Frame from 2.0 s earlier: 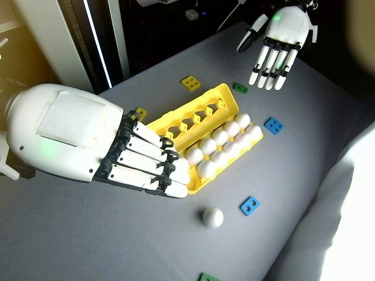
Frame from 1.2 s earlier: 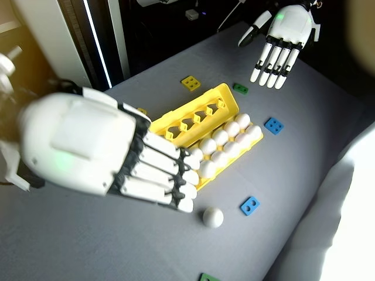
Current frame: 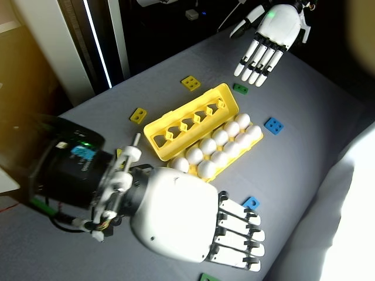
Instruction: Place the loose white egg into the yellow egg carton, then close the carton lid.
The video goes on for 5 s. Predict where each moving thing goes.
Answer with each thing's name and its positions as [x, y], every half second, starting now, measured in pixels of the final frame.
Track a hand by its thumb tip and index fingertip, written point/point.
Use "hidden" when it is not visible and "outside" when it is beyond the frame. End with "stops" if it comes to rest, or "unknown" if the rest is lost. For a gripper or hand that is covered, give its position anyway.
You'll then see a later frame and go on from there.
left robot hand: [193, 196]/[260, 221] [201, 196]/[264, 211] [212, 210]/[274, 221] [216, 197]/[272, 198] [217, 198]/[269, 197] [213, 207]/[263, 207] [209, 212]/[257, 212] [208, 214]/[251, 213] [208, 215]/[247, 215] [207, 216]/[239, 216] [205, 217]/[231, 215]
right robot hand: [231, 37]/[236, 76] [221, 31]/[222, 69] [215, 31]/[215, 71] [220, 34]/[221, 74] [223, 35]/[226, 74] [227, 41]/[232, 80] [232, 43]/[238, 83] [234, 44]/[241, 83] [235, 45]/[242, 85] [235, 45]/[241, 84] [233, 44]/[239, 85]

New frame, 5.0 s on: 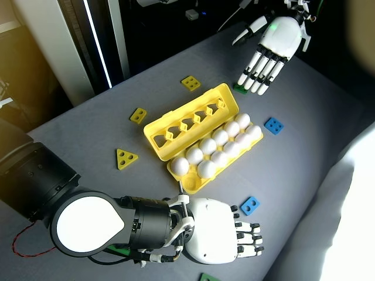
left robot hand: [205, 217]/[231, 215] [204, 218]/[228, 218] [204, 218]/[227, 217] [204, 218]/[226, 216] [204, 218]/[225, 216] [204, 218]/[224, 215] [204, 218]/[223, 215] [206, 217]/[225, 215] [207, 217]/[226, 214] [209, 216]/[227, 214] [211, 202]/[230, 198]

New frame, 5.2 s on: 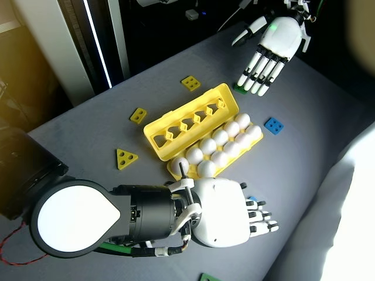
left robot hand: [212, 196]/[231, 192] [204, 183]/[223, 179] [199, 182]/[218, 177] [194, 181]/[213, 176] [190, 181]/[210, 176] [189, 181]/[208, 177] [189, 181]/[208, 177] [188, 181]/[209, 177] [187, 181]/[212, 176] [180, 171]/[214, 165] [169, 155]/[214, 148]

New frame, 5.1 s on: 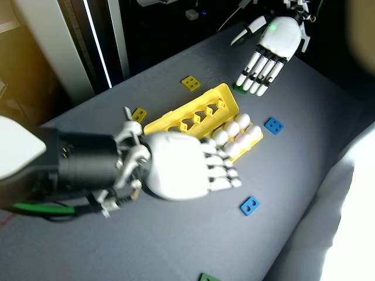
yellow egg carton lid: [191, 122] [191, 122] [191, 122] [191, 122] [191, 122] [191, 122] [193, 121] [200, 124] [209, 131] [216, 136] [216, 137]
left robot hand: [167, 152]/[214, 145] [142, 136]/[199, 147] [124, 123]/[188, 153] [117, 105]/[179, 156] [119, 98]/[175, 156] [123, 105]/[174, 154] [124, 108]/[173, 152] [124, 106]/[172, 151] [123, 105]/[172, 150] [122, 103]/[171, 149] [122, 102]/[171, 148]
right robot hand: [231, 45]/[237, 85] [224, 41]/[229, 82] [218, 41]/[222, 81] [212, 45]/[215, 84] [207, 48]/[211, 87] [204, 48]/[208, 88] [206, 51]/[214, 87] [217, 57]/[231, 92] [230, 65]/[250, 101] [242, 69]/[267, 106] [241, 55]/[264, 95]

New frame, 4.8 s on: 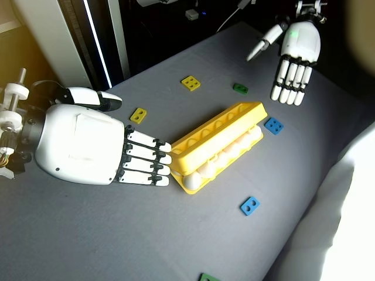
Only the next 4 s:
yellow egg carton lid: [216, 136] [216, 138] [216, 142] [216, 145] stops
left robot hand: [122, 102]/[172, 148] [121, 101]/[170, 147] [120, 101]/[170, 147] [121, 100]/[170, 146] [119, 99]/[169, 143] [117, 99]/[168, 140] [115, 98]/[167, 136] [130, 76]/[178, 101] [149, 49]/[191, 57]
right robot hand: [247, 60]/[273, 100] [233, 50]/[252, 92] [220, 53]/[234, 96] [212, 58]/[224, 100] [215, 57]/[228, 99] [222, 54]/[237, 96] [228, 51]/[245, 93] [230, 38]/[244, 79] [230, 23]/[240, 64]

